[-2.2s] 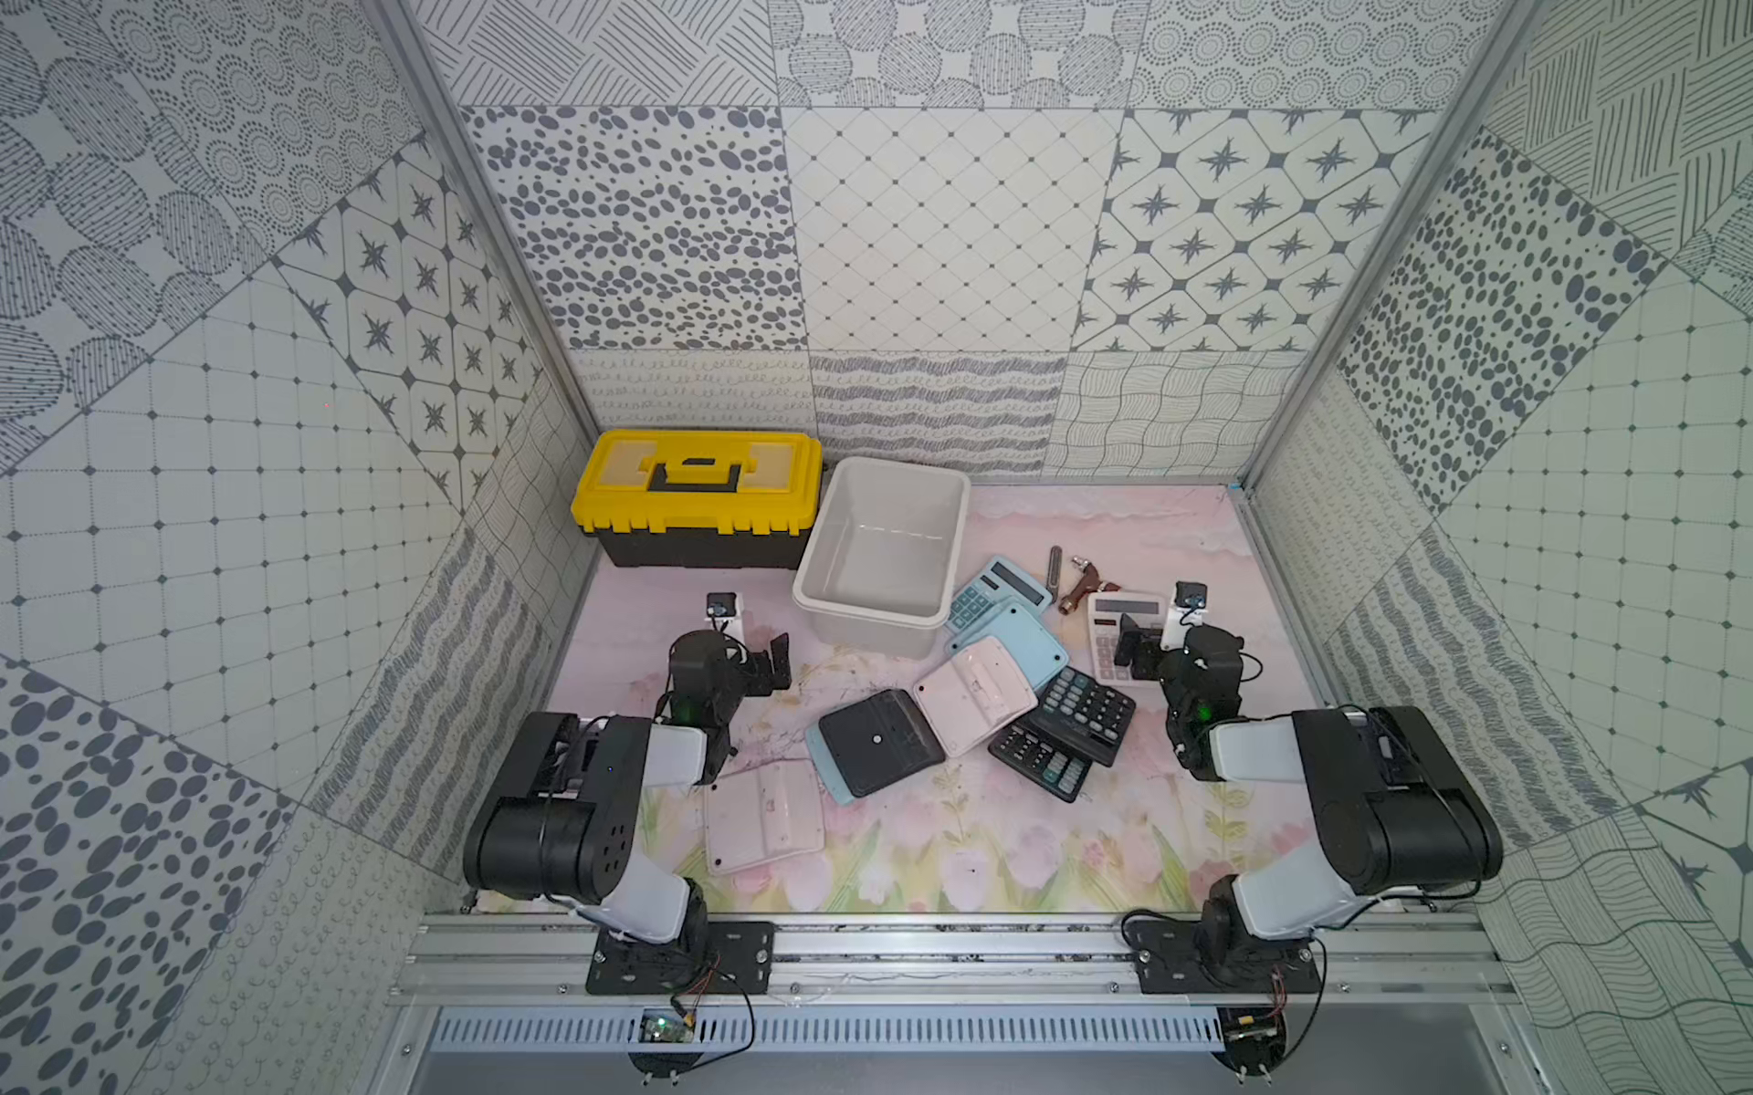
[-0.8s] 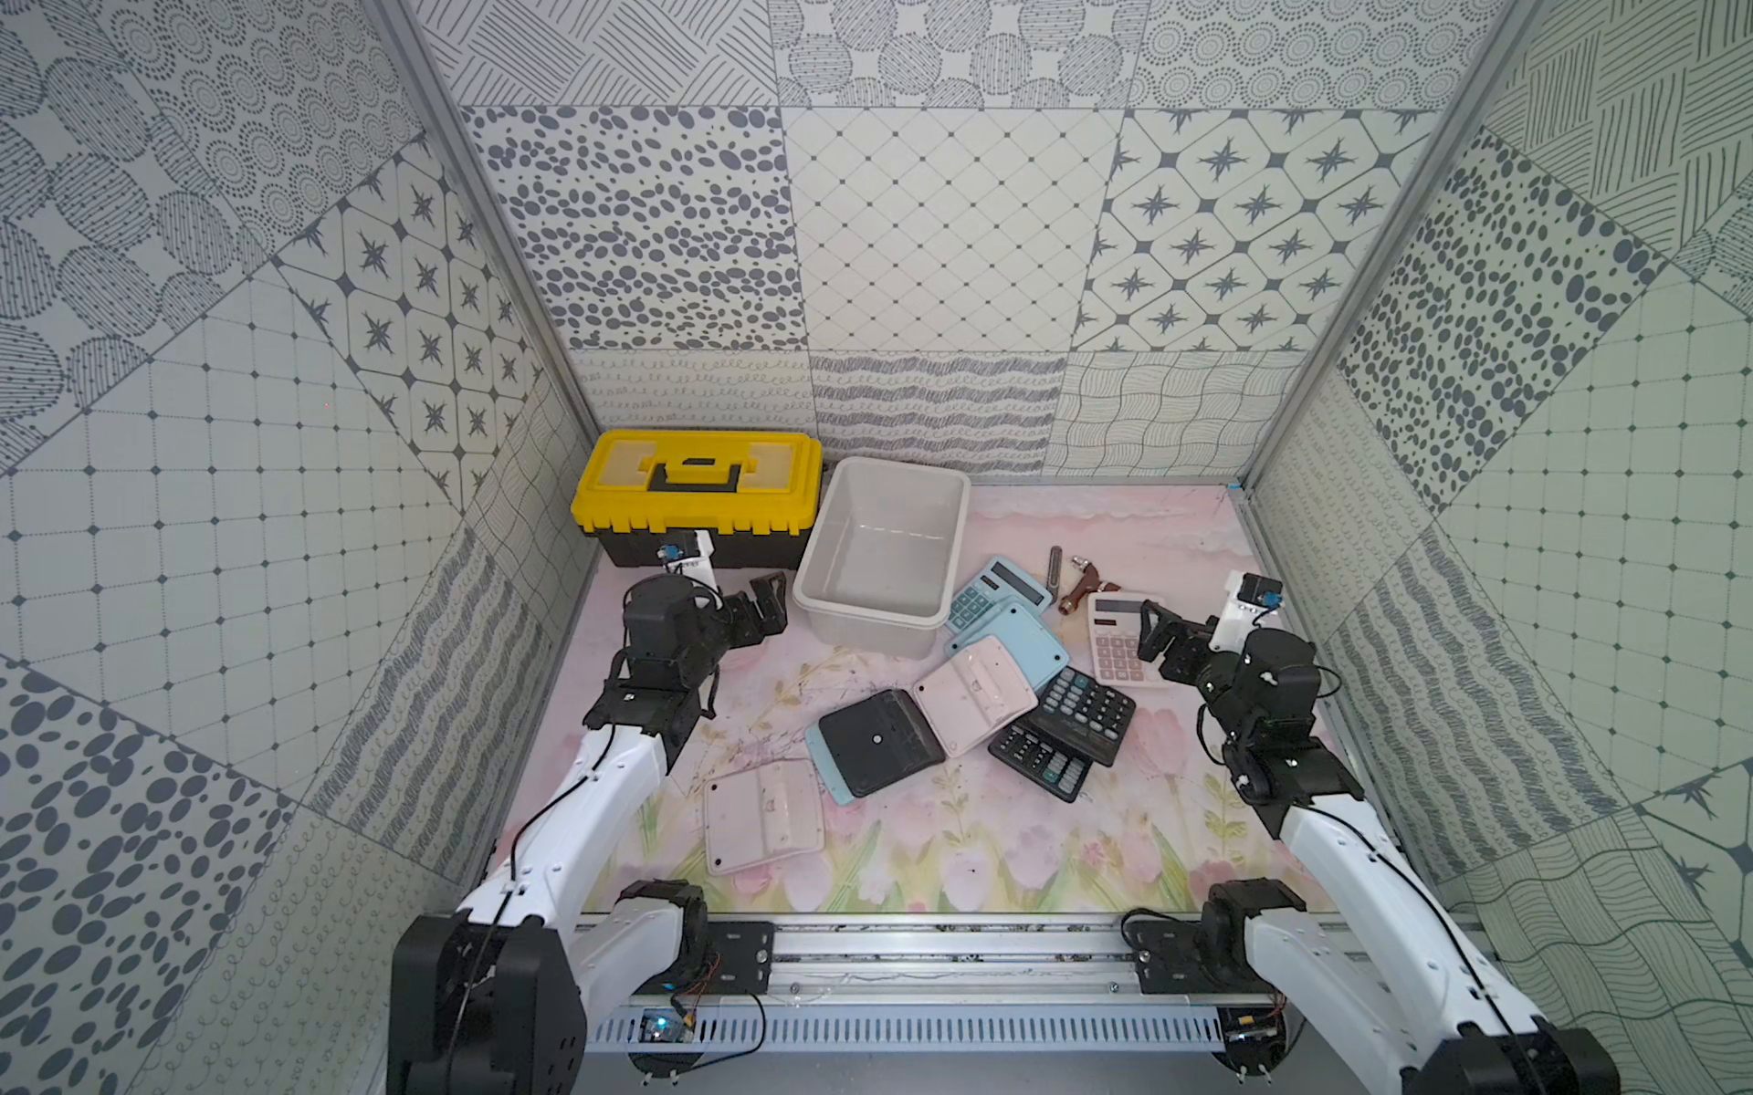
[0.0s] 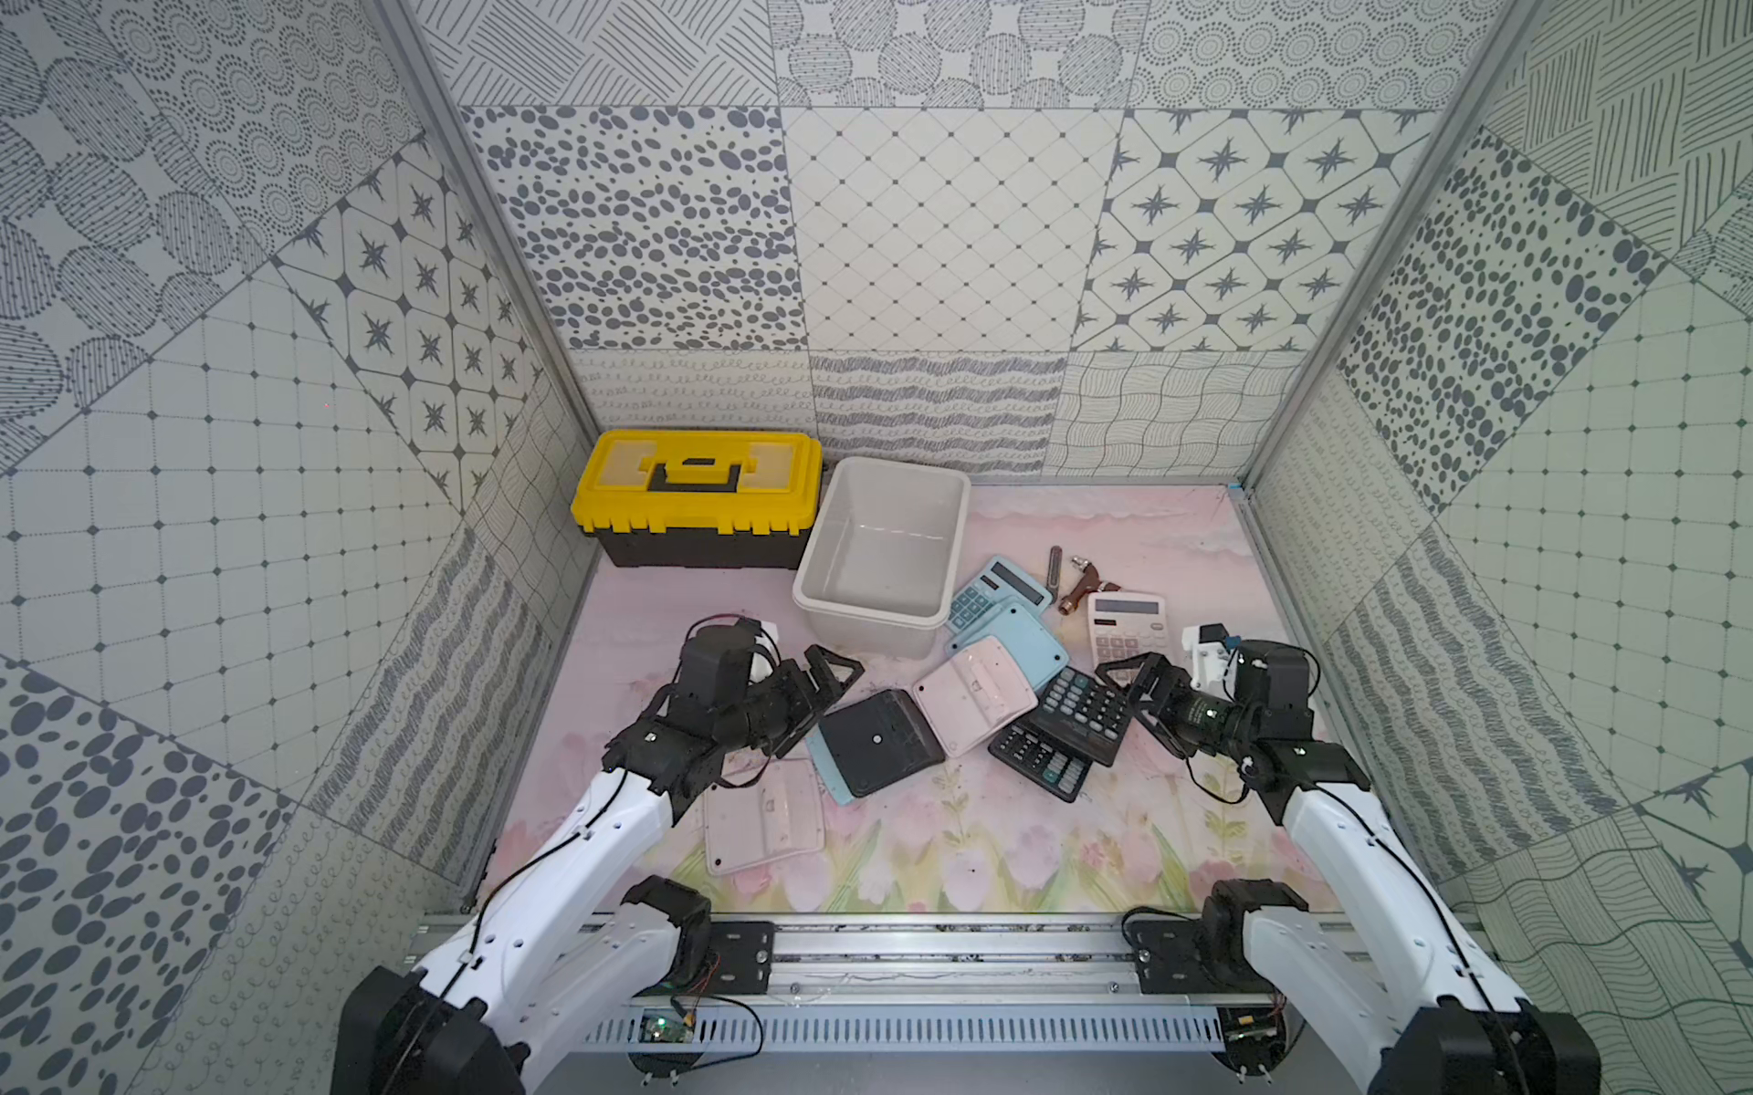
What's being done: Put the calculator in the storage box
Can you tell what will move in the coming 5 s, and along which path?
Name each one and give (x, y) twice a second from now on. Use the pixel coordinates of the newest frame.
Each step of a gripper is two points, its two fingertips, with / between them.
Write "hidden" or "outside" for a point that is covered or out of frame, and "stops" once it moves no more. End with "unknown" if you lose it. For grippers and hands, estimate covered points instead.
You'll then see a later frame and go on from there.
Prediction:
black calculator: (1044, 747) (1044, 747) (1048, 748) (1071, 753) (1065, 747) (1024, 704) (999, 689) (986, 690) (977, 692) (972, 679) (967, 619)
robot's left gripper: (821, 705)/(858, 666) (927, 776)/(966, 742) (998, 788)/(1027, 760) (1041, 766)/(1045, 762) (1041, 755)/(1045, 751) (999, 711)/(1003, 708) (953, 694)/(957, 691) (940, 699)/(943, 695) (928, 698)/(931, 694) (901, 693)/(921, 671) (810, 644)/(856, 604)
robot's right gripper: (1099, 669)/(1130, 706) (1096, 683)/(1127, 723) (1094, 692)/(1126, 733) (1093, 697)/(1126, 737) (1091, 703)/(1126, 743) (1089, 681)/(1121, 714) (1068, 669)/(1077, 688) (1033, 683)/(1036, 691) (1021, 684)/(1022, 687) (1016, 677)/(1017, 680) (1019, 612)/(1022, 616)

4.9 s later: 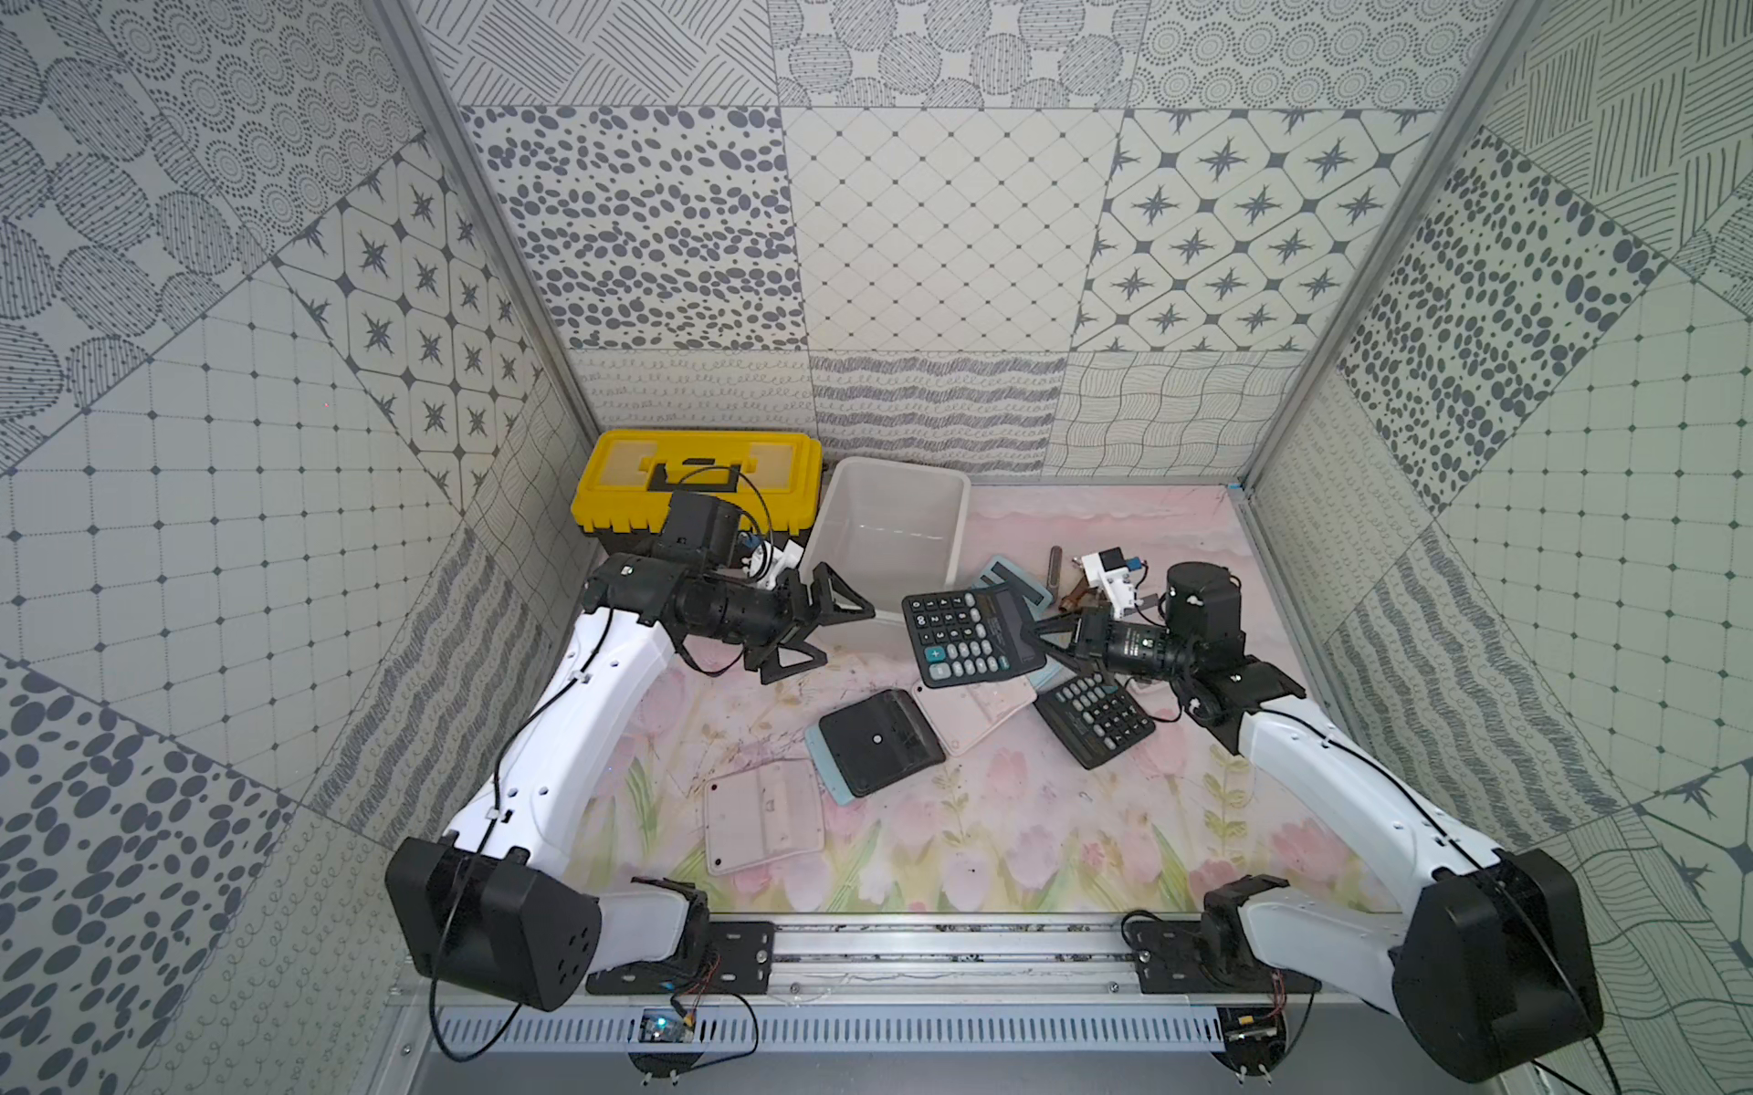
black calculator: (972, 635) (947, 555) (923, 506) (904, 506) (898, 534) (898, 540) (908, 543) (912, 545) (912, 544) (909, 550) (904, 574)
robot's left gripper: (828, 654)/(870, 613) (765, 619)/(816, 578) (768, 582)/(814, 544) (810, 596)/(856, 561) (809, 641)/(858, 606) (786, 672)/(835, 632) (771, 694)/(820, 650) (766, 701)/(816, 656) (770, 613)/(819, 569) (763, 641)/(813, 596) (769, 667)/(819, 623)
robot's right gripper: (1021, 632)/(1023, 636) (994, 535)/(999, 540) (958, 494)/(965, 499) (938, 495)/(945, 499) (926, 517)/(933, 520) (914, 521)/(921, 524) (903, 505)/(928, 513) (914, 470)/(950, 481) (907, 533)/(964, 544) (914, 603)/(969, 606) (971, 619)/(1028, 619)

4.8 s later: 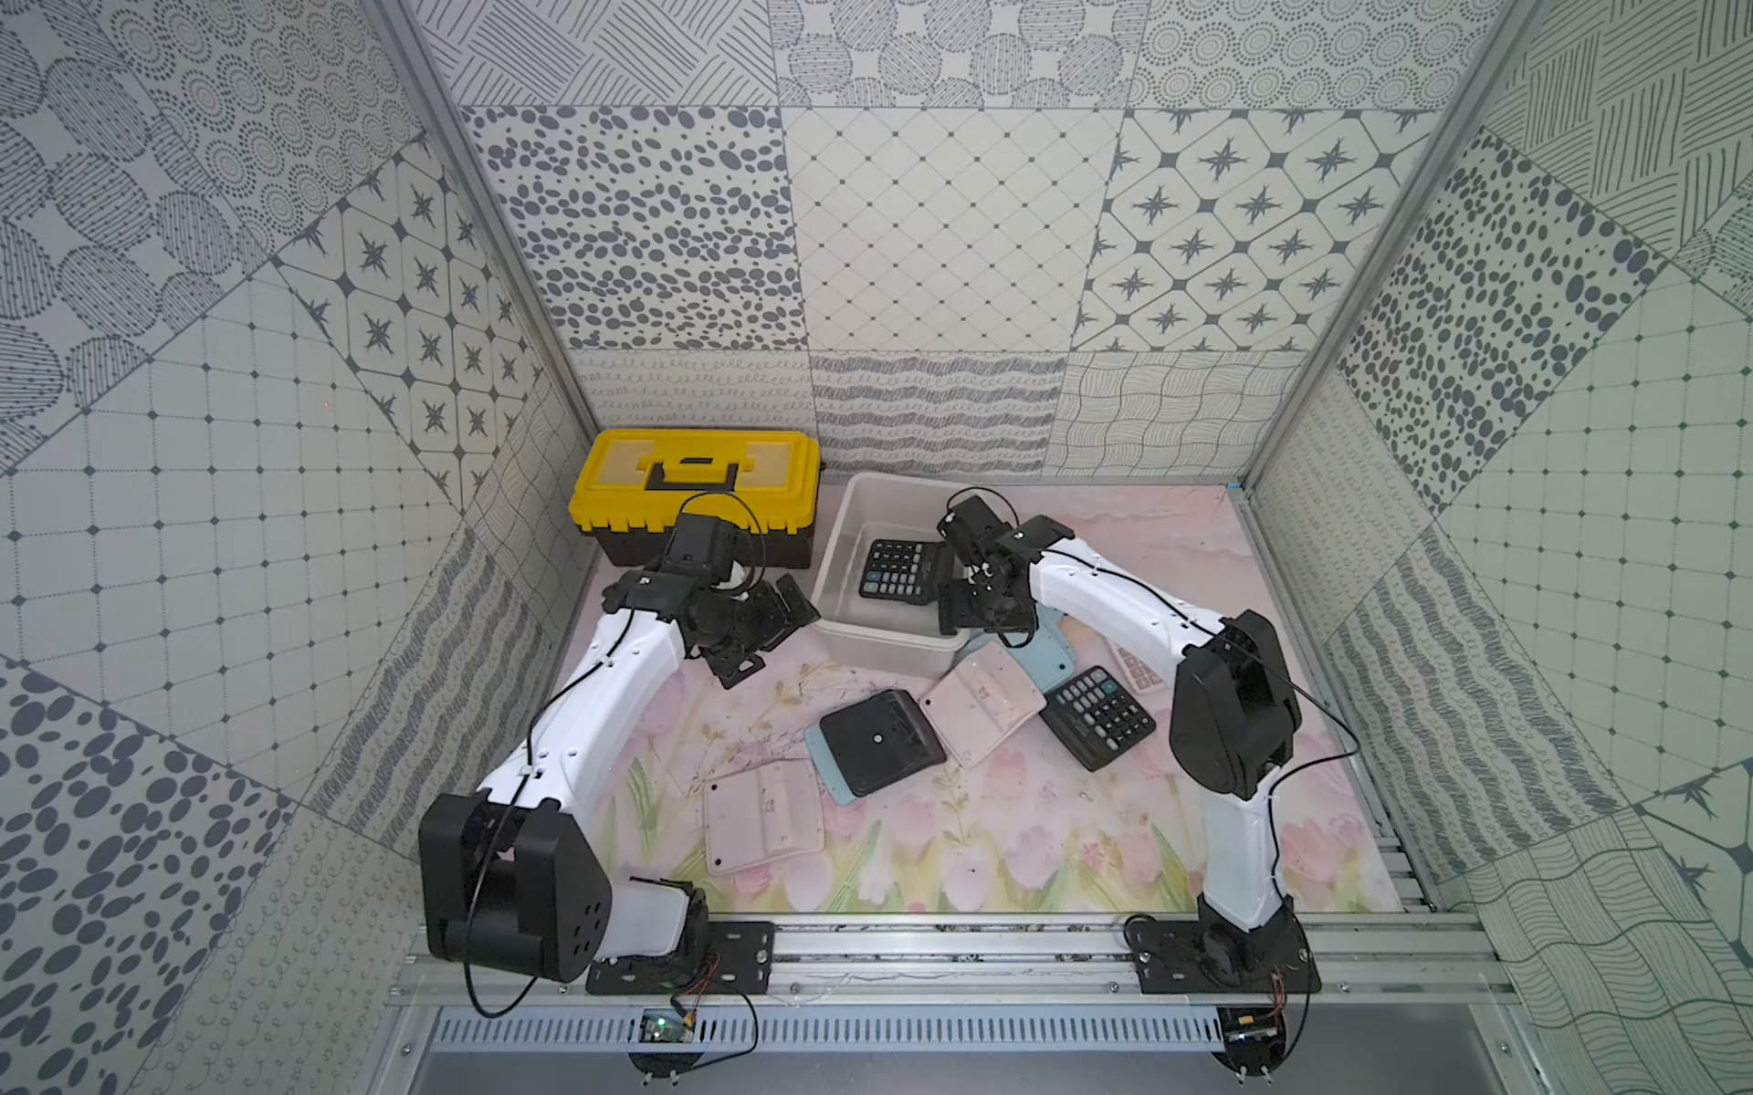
pink calculator: (981, 701) (991, 709) (991, 709) (991, 709) (989, 709) (981, 709) (1010, 707) (1038, 687) (1024, 654) (989, 649) (982, 644)
robot's left gripper: (765, 657)/(815, 613) (772, 689)/(823, 646) (781, 752)/(827, 710) (834, 756)/(883, 723) (843, 747)/(893, 714) (844, 745)/(894, 713) (848, 732)/(898, 699) (859, 697)/(908, 663) (885, 675)/(936, 634) (922, 669)/(967, 614) (938, 668)/(965, 629)
robot's right gripper: (951, 623)/(1007, 622) (972, 614)/(1032, 615) (976, 654)/(1035, 654) (1031, 692)/(1069, 717) (1012, 690)/(1033, 712) (1007, 711)/(1014, 719) (1028, 724)/(1032, 728) (1058, 694)/(1064, 697) (1033, 676)/(1041, 674) (998, 677)/(1009, 670) (977, 681)/(988, 672)

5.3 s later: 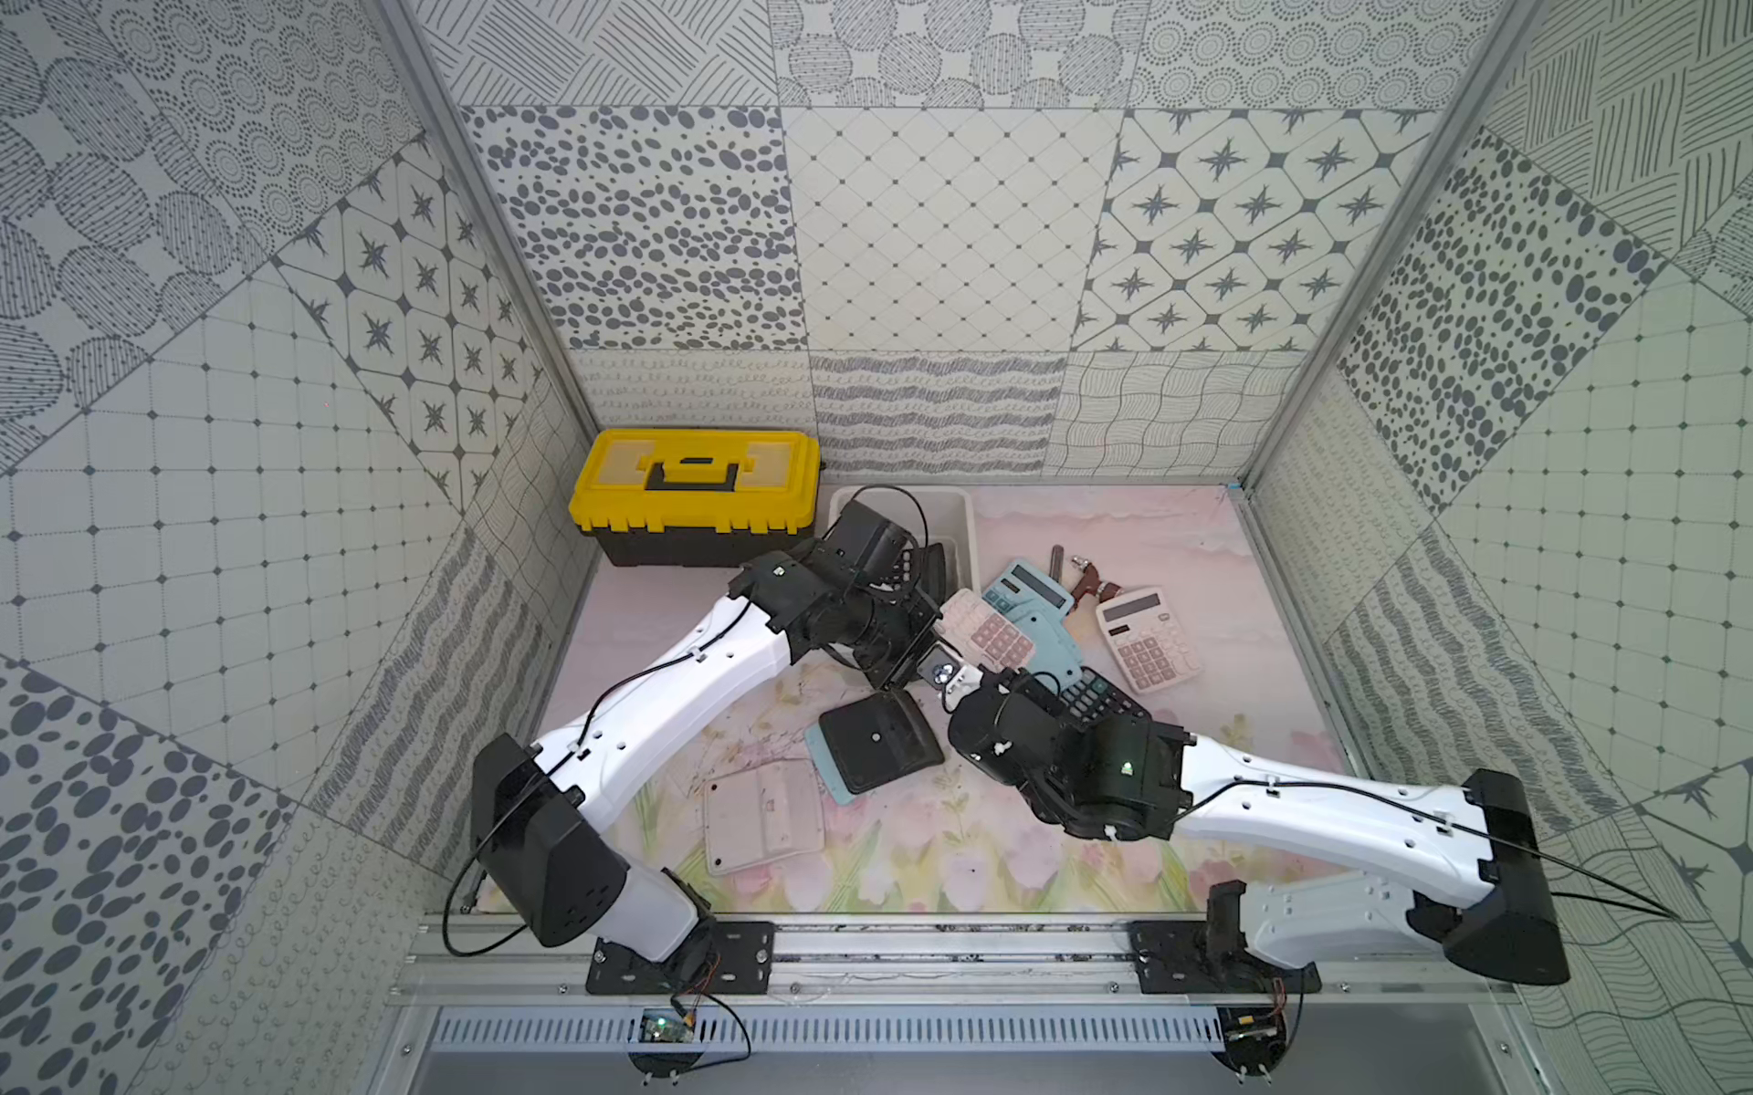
pink calculator: (978, 641) (961, 619) (935, 620) (929, 627) (931, 629) (934, 631) (937, 632) (937, 613) (920, 583) (920, 605) (914, 621)
robot's left gripper: (954, 661)/(960, 655) (937, 642)/(942, 637) (877, 643)/(881, 638) (883, 648)/(887, 644) (887, 654)/(891, 649) (888, 654)/(891, 650) (888, 654)/(893, 648) (841, 655)/(881, 614) (794, 661)/(846, 625) (782, 669)/(837, 634) (781, 671)/(837, 636)
robot's right gripper: (971, 685)/(980, 675) (969, 680)/(1025, 639) (1015, 625)/(1056, 629) (1006, 598)/(1014, 621) (985, 591)/(987, 612) (968, 605)/(968, 617) (969, 610)/(969, 614) (972, 596)/(974, 600) (954, 567)/(961, 572) (935, 594)/(945, 599) (915, 606)/(924, 611)

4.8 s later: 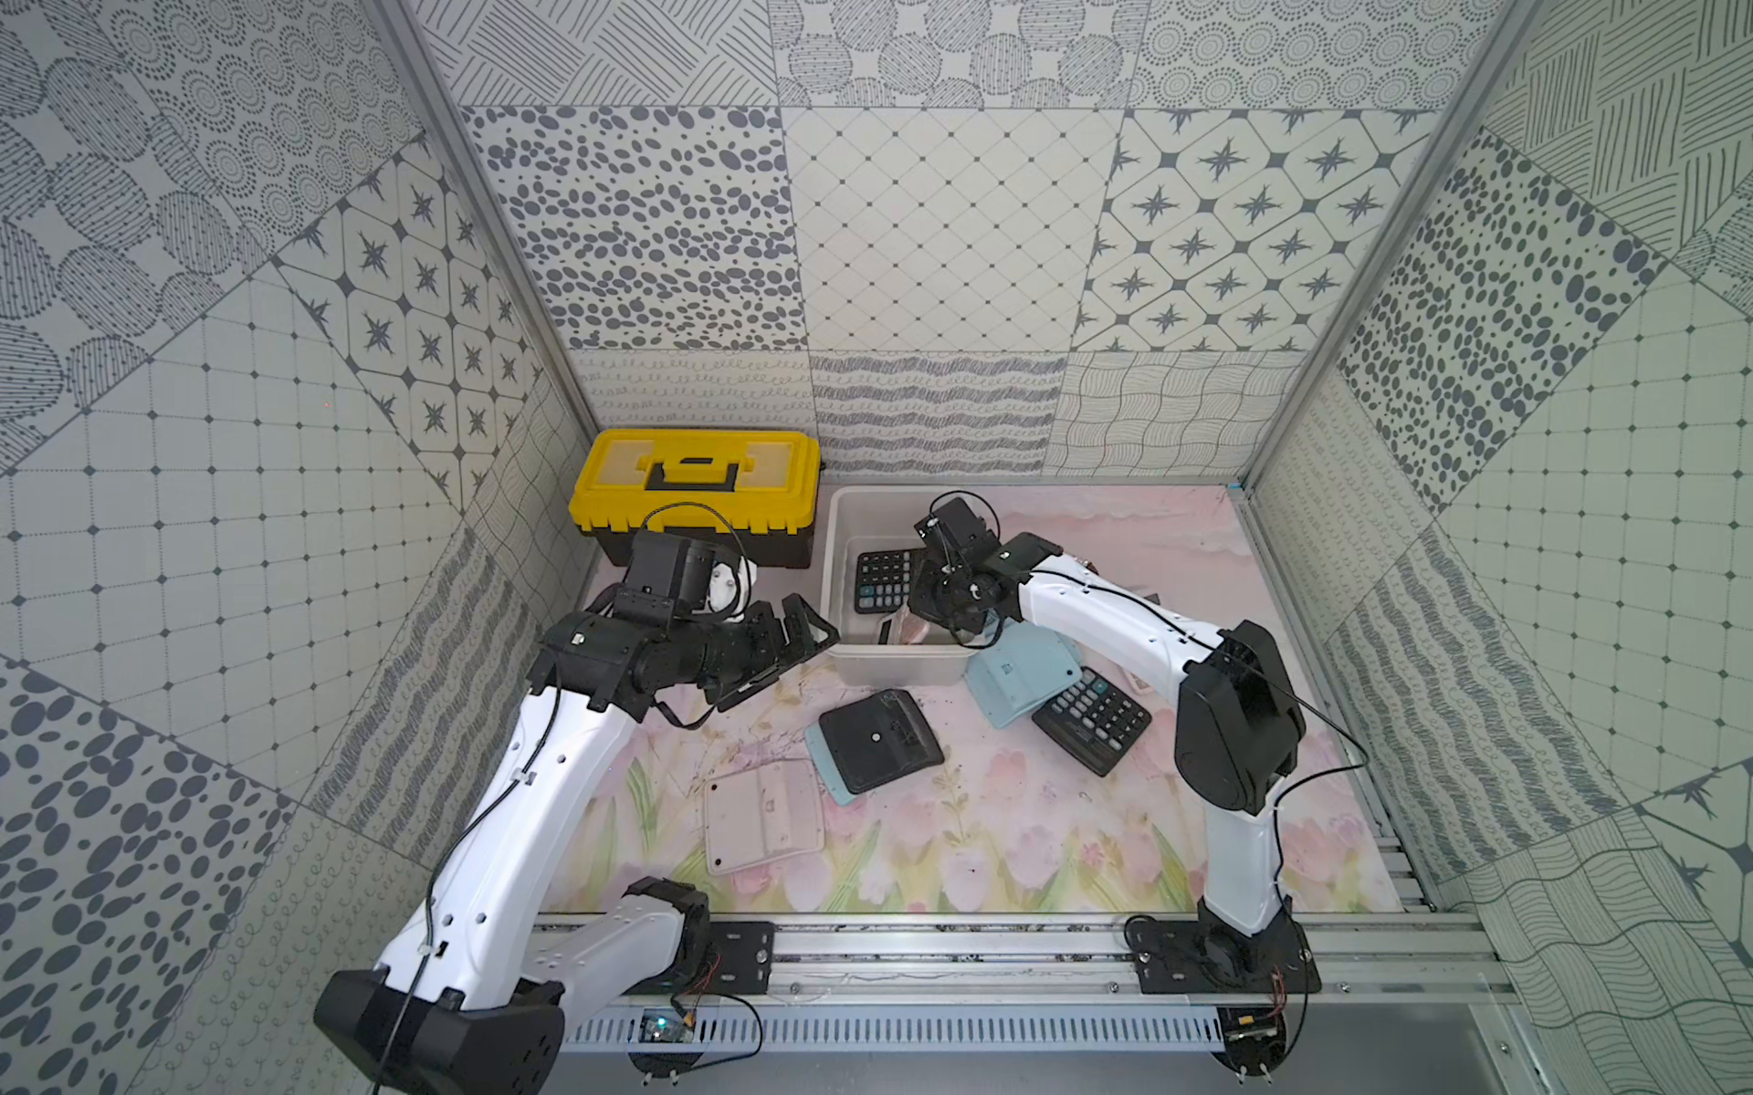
black calculator: (879, 742) (879, 742) (879, 742) (879, 742) (879, 742) (879, 742) (879, 742) (881, 738) (886, 730) (896, 725) (912, 725)
robot's left gripper: (781, 671)/(836, 636) (782, 669)/(837, 634) (784, 665)/(838, 630) (783, 674)/(837, 637) (769, 717)/(824, 676) (797, 760)/(841, 717) (819, 767)/(853, 727) (834, 756)/(857, 723) (845, 734)/(859, 711) (869, 729)/(879, 714) (891, 729)/(895, 724)
robot's right gripper: (919, 606)/(929, 610) (913, 606)/(923, 611) (931, 605)/(952, 615) (959, 563)/(1000, 582) (1015, 615)/(1066, 640) (994, 691)/(1033, 710) (954, 715)/(987, 725) (943, 725)/(977, 734) (926, 734)/(960, 741) (924, 739)/(957, 744) (933, 732)/(967, 733)

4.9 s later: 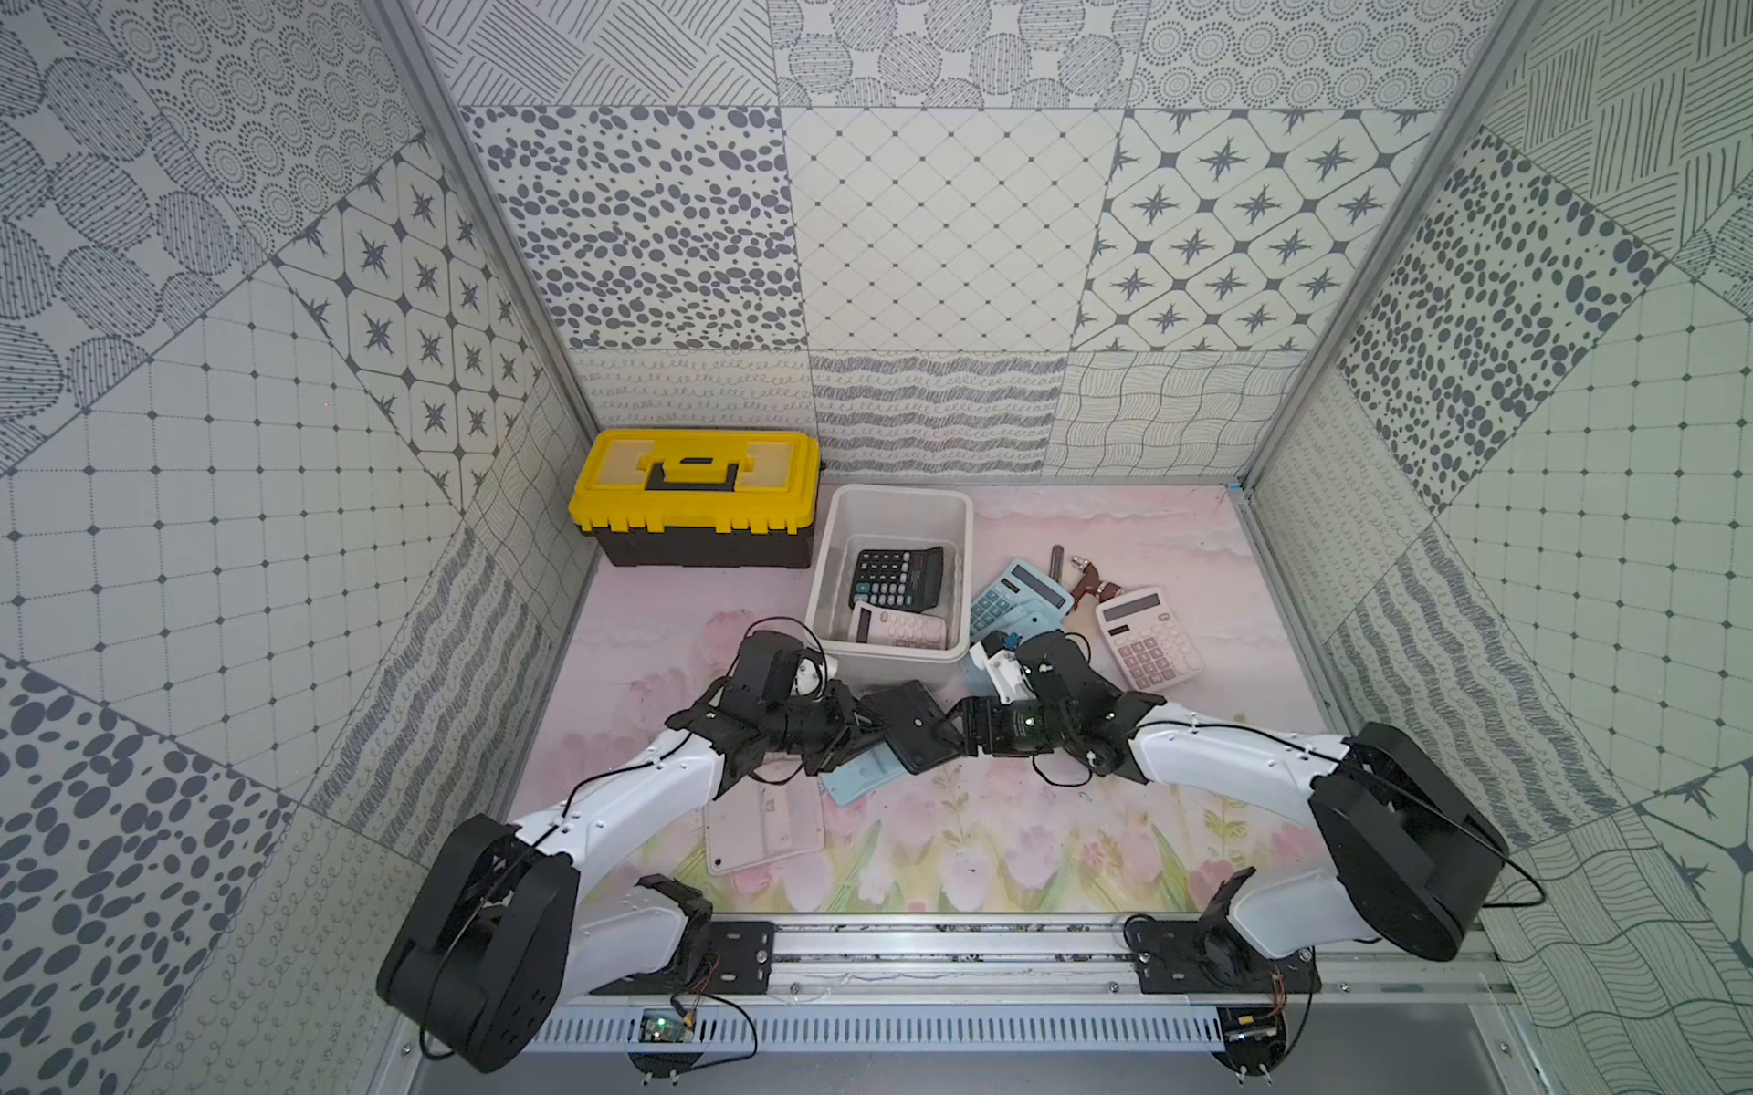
black calculator: (909, 725) (921, 722) (937, 712) (936, 710) (928, 723) (917, 737) (912, 739) (950, 723) (989, 706) (1022, 671) (1024, 649)
robot's left gripper: (888, 729)/(892, 723) (899, 723)/(903, 719) (915, 711)/(920, 706) (926, 711)/(931, 706) (915, 723)/(921, 717) (903, 737)/(908, 730) (901, 733)/(906, 727) (881, 756)/(922, 700) (835, 707)/(886, 651) (785, 648)/(836, 602) (806, 617)/(853, 577)
robot's right gripper: (931, 734)/(964, 737) (951, 733)/(990, 722) (950, 764)/(1000, 722) (921, 788)/(970, 719) (930, 777)/(975, 713) (909, 772)/(939, 726) (919, 759)/(927, 748) (927, 754)/(936, 741) (1016, 715)/(1027, 708) (1060, 681)/(1070, 679) (1066, 659)/(1075, 660)

